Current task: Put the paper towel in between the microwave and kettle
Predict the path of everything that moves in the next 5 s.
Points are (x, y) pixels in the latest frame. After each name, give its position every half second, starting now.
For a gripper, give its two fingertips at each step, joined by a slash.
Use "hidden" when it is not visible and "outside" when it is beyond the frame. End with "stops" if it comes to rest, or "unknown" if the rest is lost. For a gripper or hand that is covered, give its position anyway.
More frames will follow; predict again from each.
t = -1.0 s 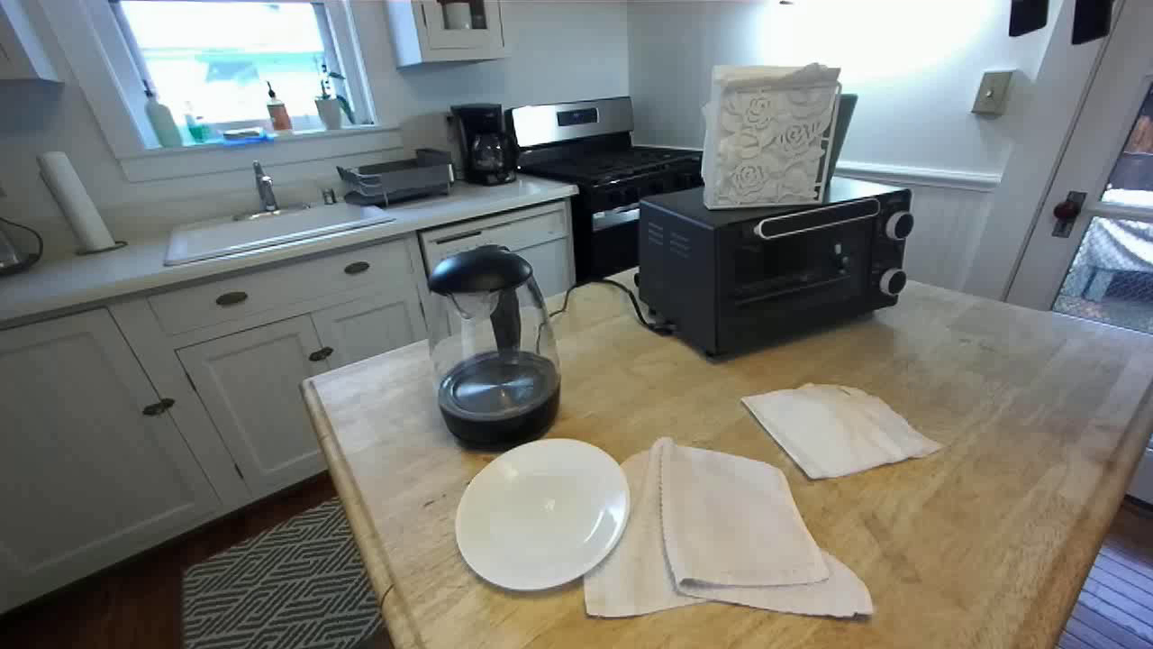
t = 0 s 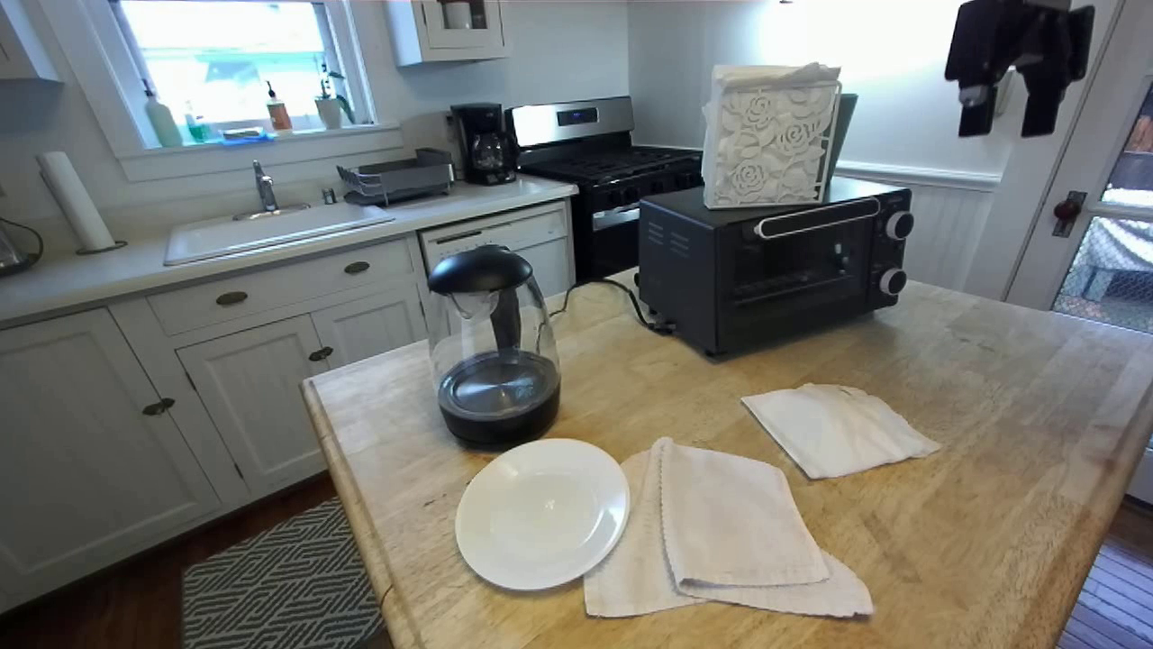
white paper towel: (838, 427) (838, 427) (838, 427) (838, 427) (838, 427) (838, 427) (834, 425) (813, 423) (758, 420) (677, 375) (657, 337)
gripper: (1037, 136)/(977, 138) (1003, 290)/(938, 303) (961, 354)/(893, 375) (962, 352)/(894, 372) (921, 369)/(850, 387) (867, 388)/(797, 404) (837, 405)/(771, 418) (804, 412)/(768, 417) (739, 412)/(737, 412) (663, 358)/(661, 358) (653, 322)/(652, 322)

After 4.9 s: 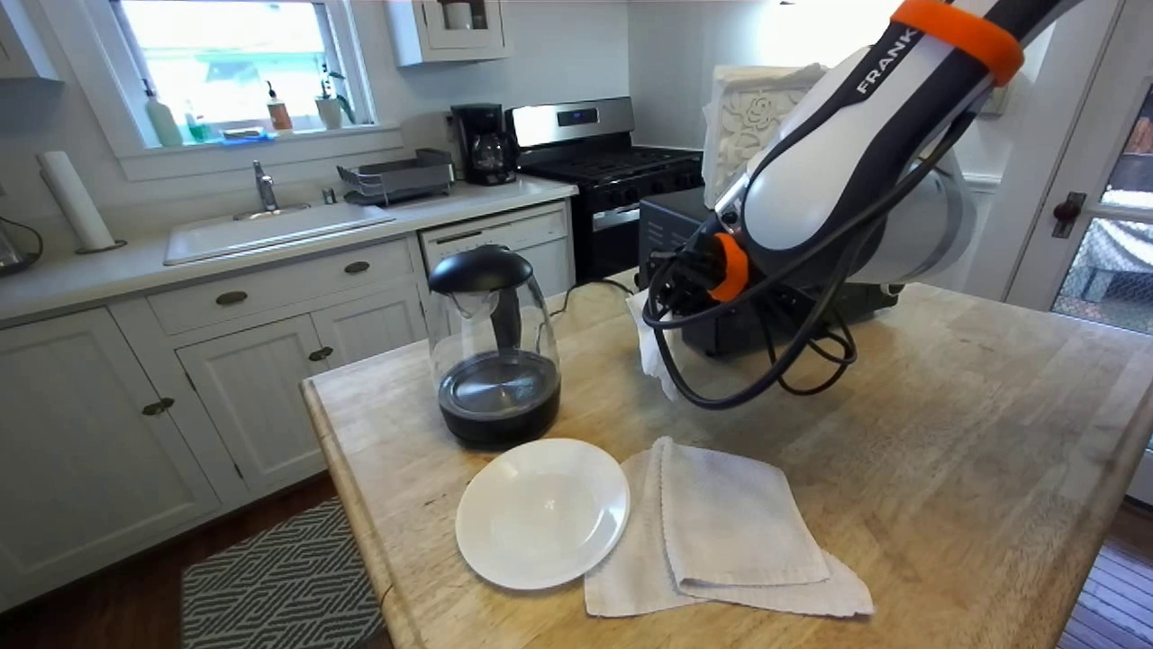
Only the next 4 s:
white paper towel: (658, 337) (650, 339) (627, 338) (599, 338) stops
gripper: (654, 321)/(653, 321) (651, 324)/(649, 323) (625, 319)/(624, 318) (604, 313)/(603, 312) (619, 309)/(597, 288) (645, 309)/(600, 273) (706, 276)/(647, 253) (732, 256)/(657, 241) (792, 208)/(730, 196)

